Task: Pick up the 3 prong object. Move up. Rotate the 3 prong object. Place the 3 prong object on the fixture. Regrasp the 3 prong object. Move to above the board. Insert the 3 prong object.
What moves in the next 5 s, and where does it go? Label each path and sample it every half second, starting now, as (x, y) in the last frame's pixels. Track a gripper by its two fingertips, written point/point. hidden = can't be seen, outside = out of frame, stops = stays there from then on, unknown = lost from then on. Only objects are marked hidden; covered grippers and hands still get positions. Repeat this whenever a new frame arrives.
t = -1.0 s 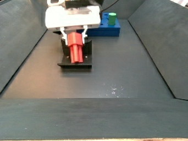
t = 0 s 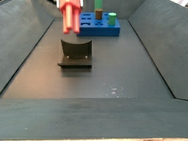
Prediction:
red three-prong object: (70, 14) hidden hidden hidden hidden hidden hidden hidden (101, 0) (100, 2) (99, 11)
gripper: (65, 6)/(78, 5) outside outside outside outside outside outside outside outside outside (98, 8)/(102, 10)

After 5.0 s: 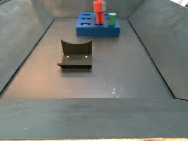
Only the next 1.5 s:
red three-prong object: (99, 11) (98, 13) (98, 17) (102, 19)
gripper: (98, 8)/(102, 10) (97, 9)/(101, 11) (97, 13)/(100, 15) (102, 17)/(105, 19)

